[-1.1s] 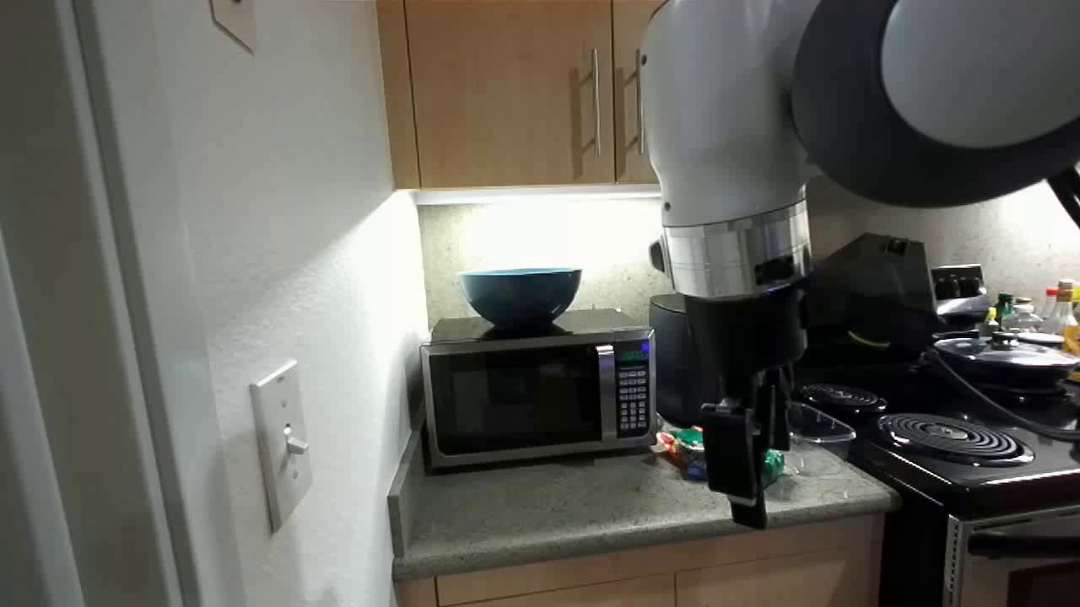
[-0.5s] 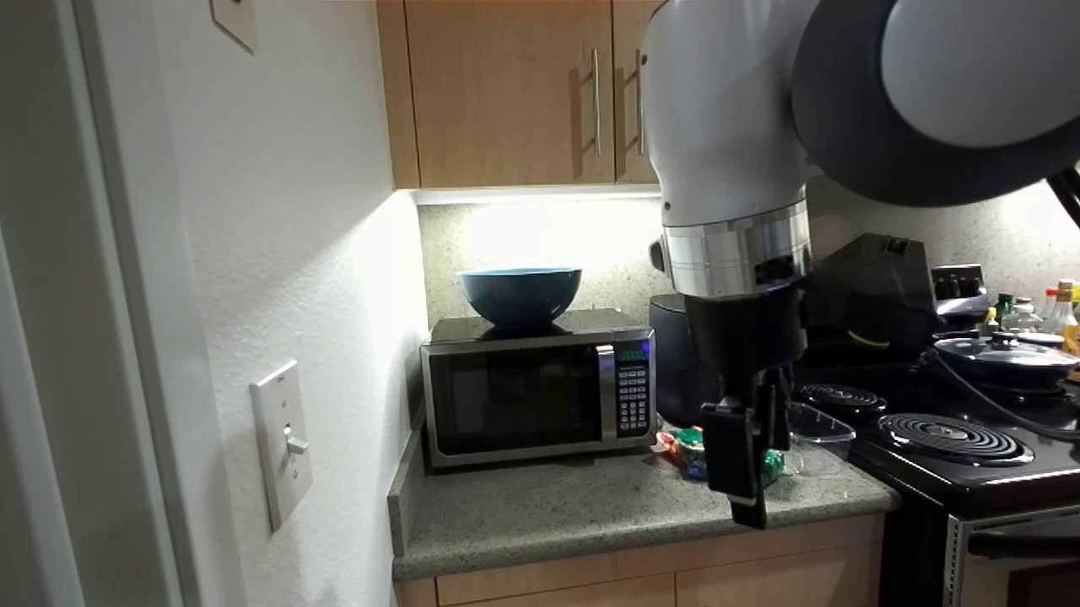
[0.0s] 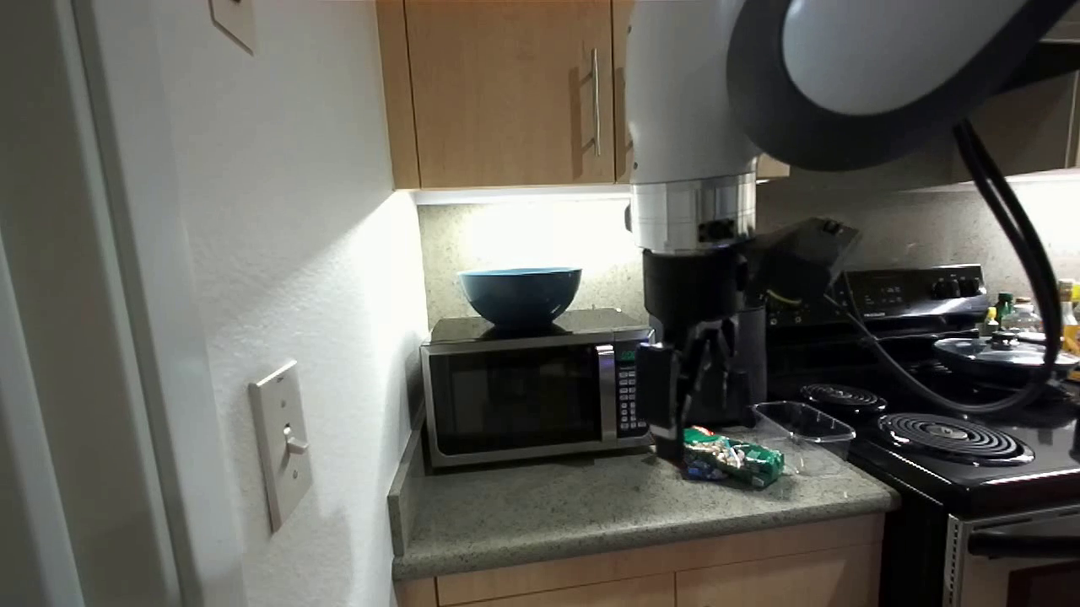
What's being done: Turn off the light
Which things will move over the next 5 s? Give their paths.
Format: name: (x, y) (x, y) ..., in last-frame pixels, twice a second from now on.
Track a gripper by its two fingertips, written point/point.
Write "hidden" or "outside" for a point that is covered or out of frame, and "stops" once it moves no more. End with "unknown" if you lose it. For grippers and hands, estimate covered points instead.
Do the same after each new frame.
black robot gripper: (670, 459)/(714, 406) (605, 406)/(660, 370) (552, 401)/(611, 370) (500, 400)/(563, 372) (447, 398)/(515, 374) (388, 427)/(459, 396) (343, 450)/(414, 415) (322, 462)/(387, 431) (321, 457)/(393, 416) (303, 348)/(386, 331) (316, 325)/(397, 312)

